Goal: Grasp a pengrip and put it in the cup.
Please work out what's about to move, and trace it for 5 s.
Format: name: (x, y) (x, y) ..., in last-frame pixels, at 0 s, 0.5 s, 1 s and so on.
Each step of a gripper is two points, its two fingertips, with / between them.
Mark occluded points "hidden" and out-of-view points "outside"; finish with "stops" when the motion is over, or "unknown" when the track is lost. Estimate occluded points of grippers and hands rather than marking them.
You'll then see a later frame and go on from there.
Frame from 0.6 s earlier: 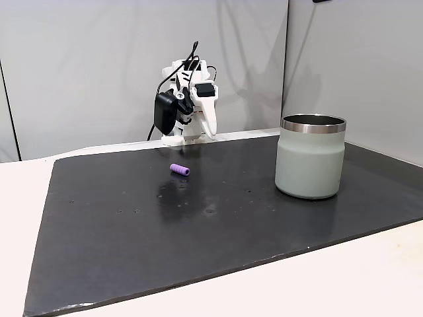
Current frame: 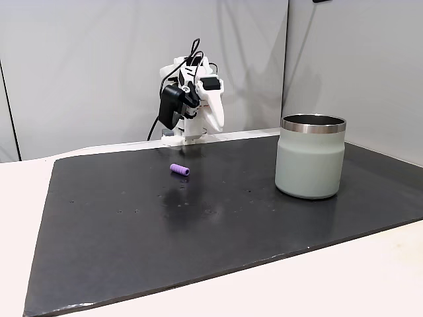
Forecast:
purple pen grip: (180, 170) (180, 170) (180, 170) (180, 170) (180, 170) (181, 169) (184, 168) (189, 157) (223, 118) (264, 91) hidden
white robot gripper: (221, 127)/(219, 131) (205, 121)/(206, 124) (189, 114)/(193, 118) (173, 136)/(184, 133) (170, 157)/(184, 149) (174, 166)/(186, 156) (176, 167)/(184, 160) (180, 157)/(186, 152) (215, 117)/(217, 115) (257, 90)/(255, 91) (286, 87)/(279, 93)

